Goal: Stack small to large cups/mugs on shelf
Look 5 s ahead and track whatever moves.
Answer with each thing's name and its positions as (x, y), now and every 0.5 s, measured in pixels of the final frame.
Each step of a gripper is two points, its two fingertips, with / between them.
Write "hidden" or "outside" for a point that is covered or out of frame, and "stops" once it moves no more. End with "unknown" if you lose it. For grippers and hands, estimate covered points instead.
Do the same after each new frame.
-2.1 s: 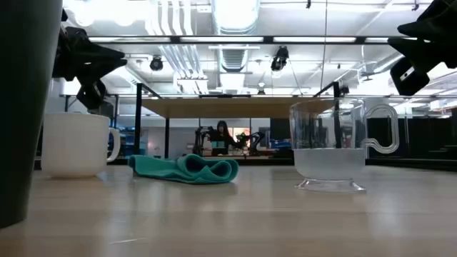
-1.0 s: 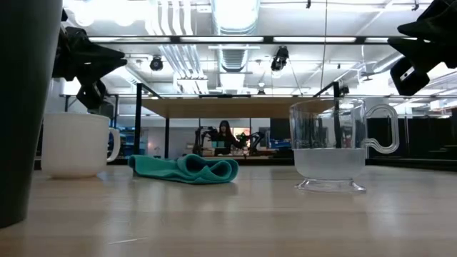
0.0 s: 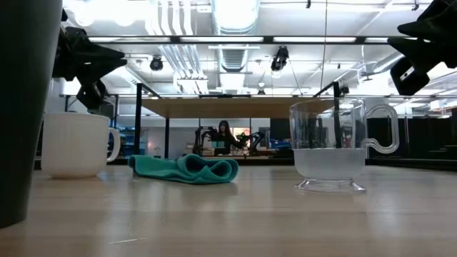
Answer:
robot's left gripper: (126, 68)/(125, 64) (126, 68)/(125, 65) (128, 69)/(127, 66) (131, 63)/(131, 59) (141, 1)/outside outside outside outside outside outside outside
robot's right gripper: (385, 34)/(378, 42) (379, 38)/(373, 46) (381, 6)/(374, 15) outside outside outside outside (319, 36)/(317, 48) (317, 65)/(317, 74) (329, 85)/(329, 94) (330, 116)/(330, 121)

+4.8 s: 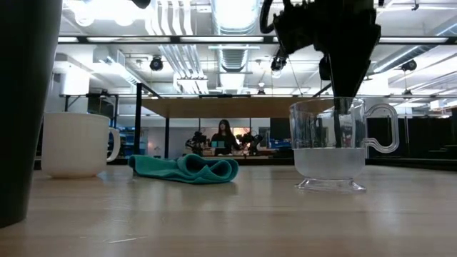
clear glass mug: (336, 145) (336, 145) (328, 138) (310, 102) (287, 50) (273, 36) (277, 49) (280, 59) (278, 69) (281, 77) (287, 78)
robot's right gripper: (330, 108)/(330, 114) (327, 118)/(327, 122) (316, 121)/(316, 122) (296, 89)/(296, 89) (278, 26)/(278, 26) (274, 30)/(274, 30) (278, 44)/(278, 44) (280, 52)/(280, 52) (276, 65)/(276, 65) (278, 73)/(278, 73) (287, 75)/(287, 75)

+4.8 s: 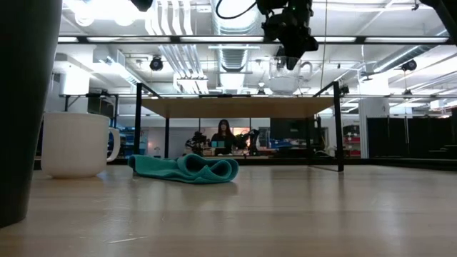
robot's left gripper: outside outside outside outside outside outside outside outside outside outside (169, 4)/outside
robot's right gripper: (285, 72)/(285, 72) (288, 76)/(288, 76) (288, 77)/(288, 77) (288, 77)/(289, 77) (287, 77)/(290, 78) (279, 65)/(281, 66) (264, 24)/(266, 27) outside outside outside outside

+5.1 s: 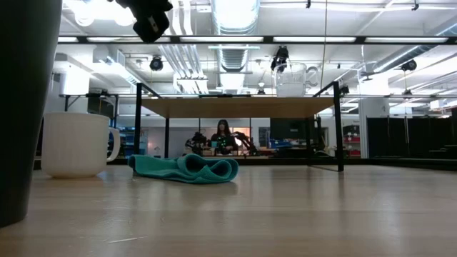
white mug: (78, 145) (78, 145) (78, 145) (78, 145) (78, 145) (78, 145) (80, 145) (80, 145) (91, 140) (154, 36) (188, 38)
robot's left gripper: (169, 6)/(167, 1) (170, 7)/(168, 2) outside (92, 47)/(90, 42) (87, 82)/(86, 80) (83, 102)/(83, 100) (90, 116)/(90, 114) (90, 124)/(90, 123) (95, 112)/(95, 112) (150, 6)/(150, 6) (189, 5)/(189, 5)

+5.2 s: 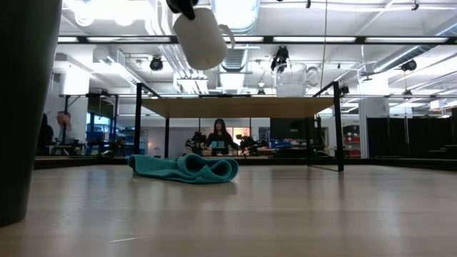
white mug: (202, 39) (218, 43) (226, 74) (231, 71) (232, 71) (232, 74) (231, 77) stops
robot's left gripper: (191, 19)/(191, 19) (200, 30)/(200, 30) (209, 60)/(209, 60) (211, 64)/(211, 64) (213, 60)/(213, 60) (212, 63)/(212, 63) (215, 64)/(215, 64) (222, 62)/(220, 62) (220, 61)/(218, 60) (214, 22)/(212, 21) outside
robot's right gripper: outside (256, 2)/(256, 13) (253, 9)/(256, 16) (252, 7)/(256, 11) (252, 7)/(256, 11) (252, 7)/(256, 11) (251, 7)/(255, 11) (251, 7)/(255, 11) (251, 7)/(255, 11) (251, 2)/(255, 7) outside

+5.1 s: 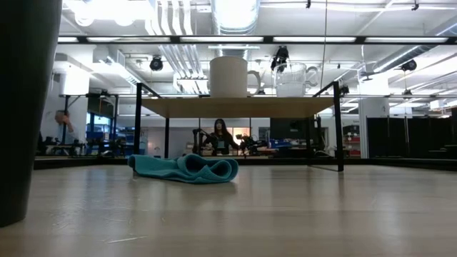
tall dark cup: (17, 106) (17, 106) (17, 106) (17, 106) (17, 106) (17, 106) (17, 106) (18, 106) (26, 105) (48, 99) (103, 79)
robot's right gripper: outside outside outside outside outside outside outside outside outside outside (98, 6)/(98, 6)

